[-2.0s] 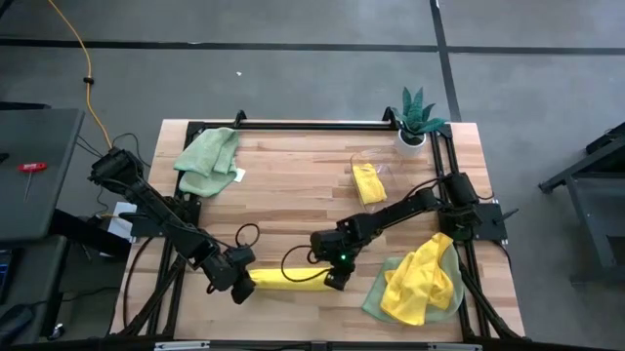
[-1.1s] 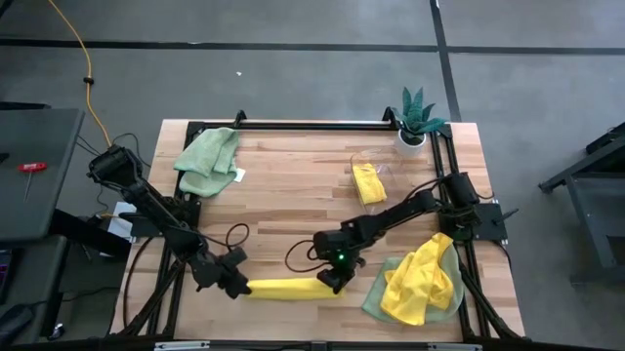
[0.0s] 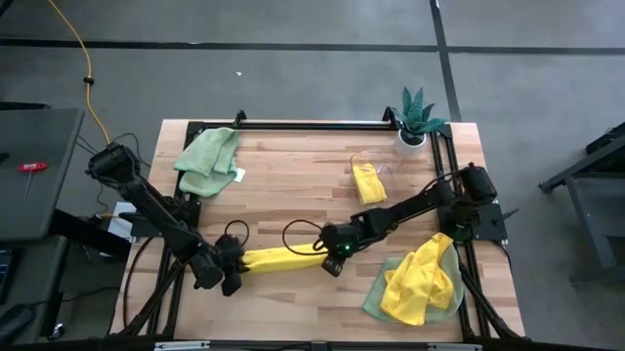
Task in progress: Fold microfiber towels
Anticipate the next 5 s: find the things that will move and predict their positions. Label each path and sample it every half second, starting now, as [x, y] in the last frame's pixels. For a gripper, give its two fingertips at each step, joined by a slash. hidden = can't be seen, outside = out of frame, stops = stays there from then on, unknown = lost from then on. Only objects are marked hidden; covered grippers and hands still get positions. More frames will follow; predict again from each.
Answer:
yellow microfiber towel: [284, 258] [287, 253] [291, 233] [295, 230] [295, 252] [294, 259] [292, 266] [292, 267] [292, 267] [293, 266] [299, 262]
robot's left gripper: [249, 270]/[249, 270] [247, 253]/[247, 253] [252, 235]/[252, 235] [252, 232]/[252, 232] [255, 268]/[255, 269] [249, 278]/[246, 285] [241, 263]/[239, 276] [234, 270]/[237, 275] [239, 275]/[239, 275] [244, 272]/[244, 272] [252, 265]/[252, 265]
robot's right gripper: [329, 260]/[329, 260] [333, 260]/[333, 260] [336, 235]/[336, 235] [338, 234]/[338, 234] [337, 267]/[337, 267] [346, 282]/[343, 270] [353, 277]/[351, 264] [339, 268]/[344, 259] [336, 264]/[343, 259] [331, 267]/[341, 266] [330, 265]/[338, 265]

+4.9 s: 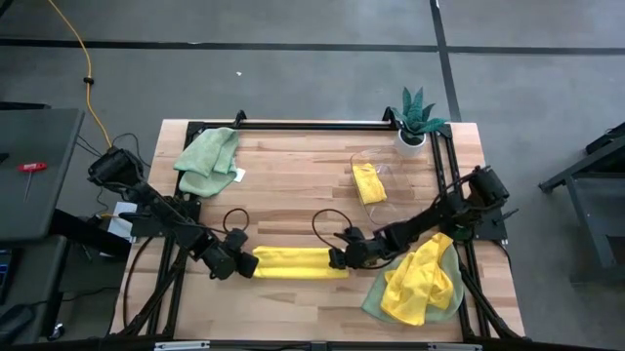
yellow microfiber towel: [299, 262] [302, 262] [302, 257] [305, 254] [312, 252] stops
robot's left gripper: [252, 265]/[252, 265] [253, 265]/[253, 265] [264, 258]/[264, 258] [281, 260]/[281, 260] [295, 252]/[295, 252] [296, 252]/[296, 252] [297, 250]/[297, 250] [294, 250]/[294, 250] [302, 244]/[302, 244] [318, 255]/[318, 255] [307, 240]/[307, 240]
robot's right gripper: [329, 264]/[338, 264] [338, 262]/[338, 262] [333, 256]/[333, 256] [325, 246]/[325, 246] [323, 253]/[323, 253] [315, 252]/[316, 252] [297, 256]/[304, 255] [308, 253]/[315, 248] [328, 253]/[330, 249] [326, 254]/[326, 254] [329, 262]/[329, 262]

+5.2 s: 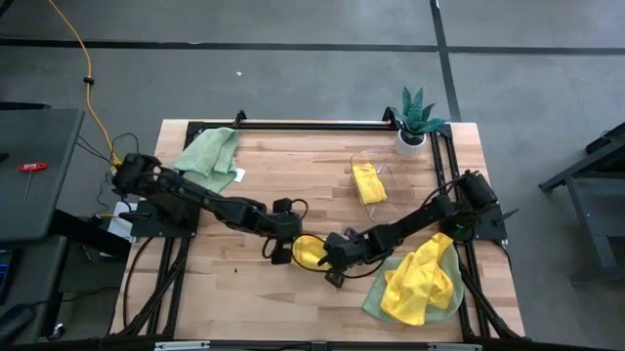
yellow microfiber towel: [314, 252] [316, 253] [314, 253] [314, 253] [310, 252] [308, 252] [309, 252] [317, 239] [330, 217] [343, 194] [388, 168]
robot's left gripper: [300, 235]/[300, 235] [313, 236]/[313, 236] [307, 245]/[307, 245] [305, 257]/[305, 257] [290, 254]/[290, 254] [284, 245]/[284, 245] [294, 253]/[294, 253] [296, 254]/[296, 254] [297, 254]/[297, 254] [286, 220]/[286, 220] [277, 201]/[277, 201]
robot's right gripper: [328, 261]/[328, 261] [334, 246]/[334, 246] [340, 259]/[344, 256] [335, 260]/[345, 259] [329, 260]/[339, 261] [328, 260]/[338, 261] [324, 256]/[334, 258] [316, 254]/[326, 257] [320, 254]/[321, 254] [352, 200]/[352, 200] [397, 173]/[397, 173]

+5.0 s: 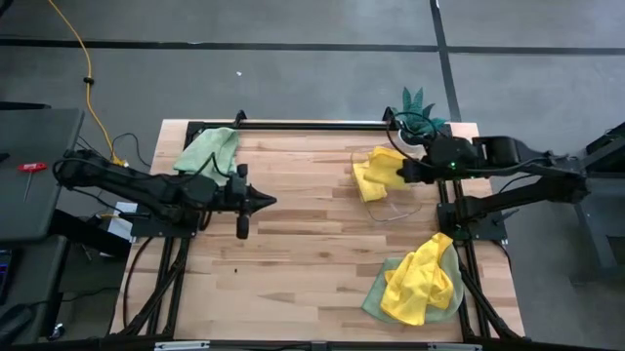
yellow microfiber towel: [388, 168] [396, 185] [393, 188] [385, 182] [387, 198] [365, 203] [363, 203] [361, 203] [359, 203] stops
clear plastic container: [386, 182] [386, 182] [386, 182] [386, 182] [385, 183] [371, 191] [368, 192] stops
robot's right gripper: [397, 173]/[397, 173] [403, 191]/[403, 191] [395, 181]/[395, 181] [390, 182]/[390, 182] [395, 209]/[395, 209] [362, 219]/[362, 219] [378, 202]/[378, 202] [369, 214]/[369, 214] [364, 209]/[364, 209] [361, 192]/[361, 192] [360, 191]/[360, 191]

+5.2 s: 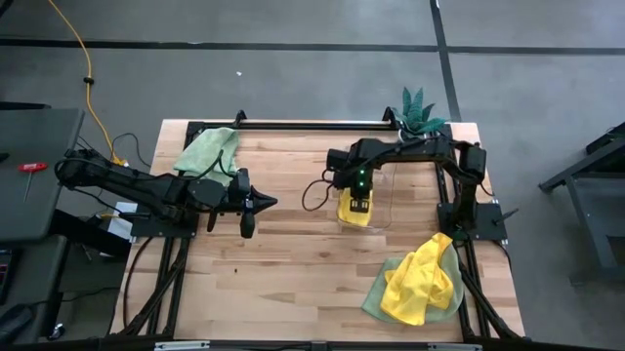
robot's left gripper: [278, 202]/[278, 202] [278, 202]/[278, 202] [277, 202]/[277, 202] [277, 203]/[277, 203] [277, 203]/[277, 203] [277, 203]/[277, 203] [277, 203]/[277, 203] [277, 203]/[277, 203] [277, 203]/[277, 203] [276, 203]/[276, 203] [255, 196]/[255, 196]
robot's right gripper: [358, 201]/[358, 201] [358, 191]/[358, 191] [354, 198]/[354, 197] [351, 197]/[352, 195] [356, 188]/[359, 176] [358, 171]/[363, 159] [363, 169]/[363, 169] [358, 181]/[358, 181] [355, 196]/[355, 196] [354, 165]/[354, 165] [329, 199]/[329, 199]

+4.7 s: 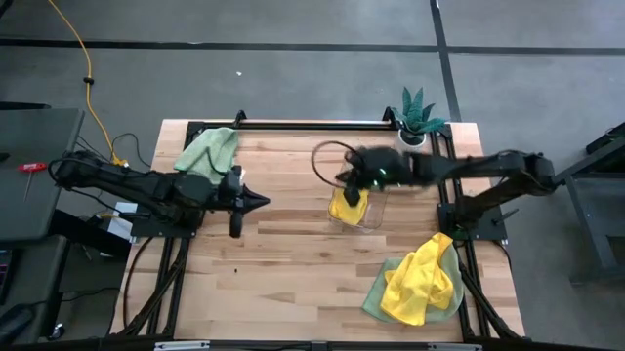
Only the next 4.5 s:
robot's left gripper: [271, 201]/[271, 201] [253, 197]/[253, 197] [255, 214]/[255, 214] [268, 231]/[267, 235] [247, 268]/[241, 280] [233, 277]/[228, 288] [235, 271]/[230, 282] [240, 264]/[236, 274] [235, 270]/[235, 270] [244, 207]/[244, 207]
robot's right gripper: [335, 177]/[335, 177] [328, 203]/[328, 203] [328, 198]/[328, 198] [329, 202]/[329, 202] stops

